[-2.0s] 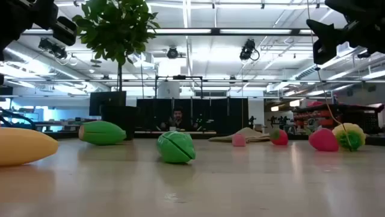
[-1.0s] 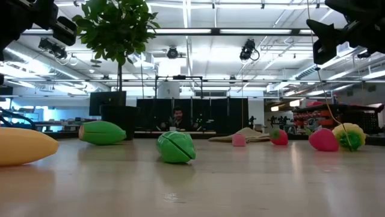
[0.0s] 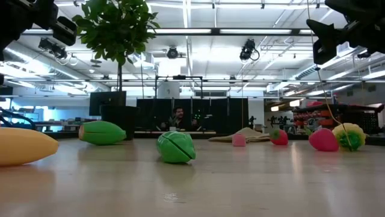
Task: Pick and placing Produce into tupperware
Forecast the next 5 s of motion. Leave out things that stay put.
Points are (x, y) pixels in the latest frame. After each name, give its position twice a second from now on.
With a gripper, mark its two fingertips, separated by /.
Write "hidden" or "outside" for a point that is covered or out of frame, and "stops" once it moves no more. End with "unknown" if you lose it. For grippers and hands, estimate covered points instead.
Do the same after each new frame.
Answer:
robot's right gripper: (325, 2)/(306, 22) (325, 2)/(306, 22) (325, 2)/(306, 22) (325, 3)/(306, 22) (325, 2)/(306, 22) (325, 2)/(306, 22) (325, 2)/(306, 22) (325, 3)/(306, 22) (325, 2)/(306, 22) (322, 4)/(305, 23) (304, 13)/(296, 31)

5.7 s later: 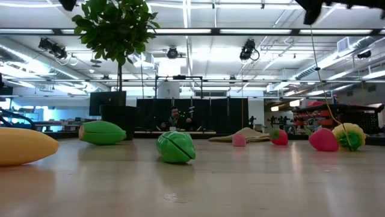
green toy corn husk: (102, 133) (102, 133) (102, 133) (102, 133) (102, 133) (102, 133) (104, 133) (108, 132) (108, 129) (84, 108) (16, 60)
robot's left gripper: outside (115, 41)/(116, 31) (108, 80)/(113, 77) (106, 105)/(114, 106) (104, 117)/(111, 119) (104, 117)/(112, 118) (93, 129)/(98, 131) (101, 138)/(106, 140) (100, 137)/(103, 139) (71, 114)/(73, 111) outside
robot's right gripper: outside (224, 5)/(225, 19) (212, 24)/(215, 37) (214, 27)/(217, 40) (217, 33)/(220, 45) (217, 34)/(220, 46) (217, 34)/(220, 46) (217, 36)/(221, 48) stops

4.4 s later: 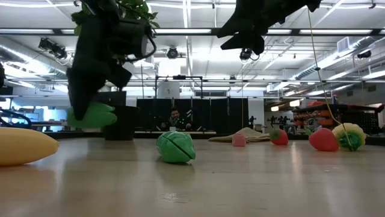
green toy corn husk: (91, 115) (32, 70) hidden hidden hidden hidden hidden hidden hidden hidden hidden
robot's left gripper: (79, 120)/(81, 120) (3, 72)/outside outside outside outside outside outside (108, 53)/(106, 35) (75, 87)/(72, 70) (18, 121)/(16, 104) (5, 131)/(0, 115)
robot's right gripper: (217, 36)/(221, 48) (217, 38)/(222, 49) (217, 39)/(222, 49) (217, 39)/(222, 49) (218, 39)/(222, 49) (218, 39)/(222, 49) (218, 39)/(222, 49) (218, 39)/(222, 49) (218, 39)/(222, 50) (220, 44)/(225, 54) (221, 44)/(226, 55)

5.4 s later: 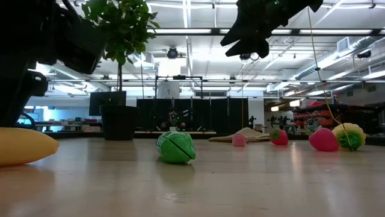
yellow oblong toy fruit: (18, 146) (12, 147) (10, 137) (5, 115) hidden hidden hidden hidden hidden hidden hidden
robot's left gripper: (7, 140)/(3, 125) outside outside outside outside outside outside outside (113, 25)/(118, 17) (157, 45)/(151, 42) (164, 83)/(150, 83)
robot's right gripper: (221, 44)/(226, 55) (221, 44)/(225, 54) (221, 44)/(225, 54) (221, 44)/(225, 54) (221, 44)/(225, 55) (221, 44)/(225, 54) (221, 44)/(225, 54) (221, 44)/(225, 54) (222, 41)/(225, 53) (253, 32)/(250, 49) (262, 42)/(262, 57)

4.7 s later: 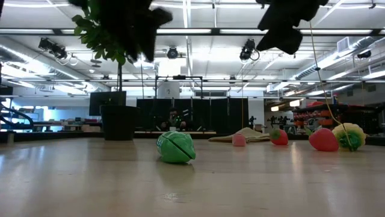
green toy pea pod: (176, 147) (176, 147) (176, 146) (175, 146) (180, 146) (186, 146) (173, 133) (142, 98) hidden hidden hidden
robot's left gripper: (153, 65)/(139, 65) (162, 86)/(142, 84) (192, 122)/(169, 130) (177, 128)/(152, 135) (183, 133)/(156, 137) (188, 147)/(166, 152) (185, 150)/(171, 153) (120, 94)/(105, 89) outside outside outside
robot's right gripper: (260, 29)/(258, 49) (258, 44)/(260, 58) (251, 51)/(255, 62) stops

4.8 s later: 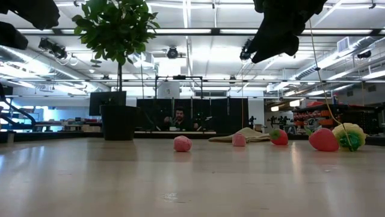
small pink toy fruit: (182, 143) (182, 143) (182, 143) (182, 143) (182, 143) (182, 143) (182, 143) (185, 143) (166, 129) (138, 108) hidden
robot's left gripper: outside outside outside (153, 91)/(147, 86) (191, 107)/(192, 104) (183, 132)/(186, 130) (181, 137)/(184, 136) (185, 152)/(189, 152) (183, 146)/(184, 146) (89, 87)/(89, 85) outside

